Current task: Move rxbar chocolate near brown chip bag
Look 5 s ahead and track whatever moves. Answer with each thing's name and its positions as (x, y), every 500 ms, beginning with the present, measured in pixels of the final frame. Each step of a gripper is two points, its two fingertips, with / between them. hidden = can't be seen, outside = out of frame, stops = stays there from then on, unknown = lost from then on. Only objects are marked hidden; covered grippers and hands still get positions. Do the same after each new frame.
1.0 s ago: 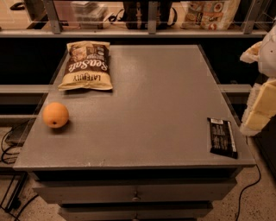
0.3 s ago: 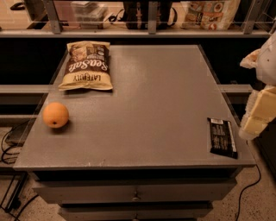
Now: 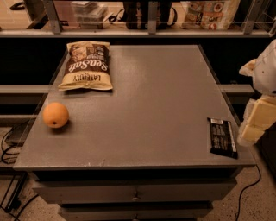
black rxbar chocolate bar: (223, 138) (223, 138) (223, 138) (223, 138) (223, 138) (222, 139) (222, 139) (223, 130) (219, 97) (212, 71) (188, 66)
white robot gripper with yellow fingers: (243, 143)/(240, 72) (238, 149)/(234, 82) (229, 155)/(224, 92) (224, 160)/(219, 100) (220, 161)/(215, 112) (216, 152)/(214, 120) (216, 149)/(214, 123) (217, 139)/(214, 114) (212, 105)/(211, 80) (205, 80)/(205, 53) (181, 74)/(183, 49)

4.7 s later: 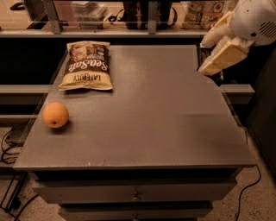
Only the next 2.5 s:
black rxbar chocolate bar: (210, 63) (177, 68) (145, 73) (125, 76) (115, 79) (111, 81)
white robot gripper with yellow fingers: (203, 72)/(203, 44) (170, 75)/(173, 51) (138, 79)/(144, 57) (118, 80)/(125, 62) (107, 82)/(115, 65) (103, 83)/(111, 67)

